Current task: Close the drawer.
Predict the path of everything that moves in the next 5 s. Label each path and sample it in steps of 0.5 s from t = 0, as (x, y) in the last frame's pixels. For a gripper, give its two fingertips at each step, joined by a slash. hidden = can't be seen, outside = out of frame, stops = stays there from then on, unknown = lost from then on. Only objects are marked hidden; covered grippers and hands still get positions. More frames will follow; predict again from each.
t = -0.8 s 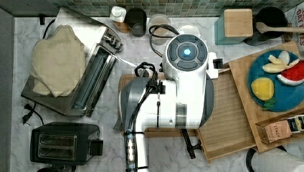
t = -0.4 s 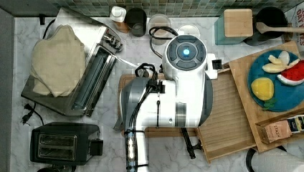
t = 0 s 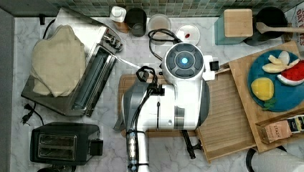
wooden drawer with black handle: (219, 114) (219, 114) (219, 114) (219, 114) (219, 114) (219, 114) (219, 114) (221, 114) (228, 112) (245, 106) (263, 101)
gripper: (179, 80)/(175, 77) (177, 92)/(172, 91) (178, 101)/(174, 101) (173, 103)/(168, 103) (164, 103)/(160, 104) (165, 106)/(161, 107) (167, 116)/(164, 117) (174, 116)/(171, 117) (184, 115)/(180, 116) (200, 110)/(197, 111) (224, 105)/(220, 106)

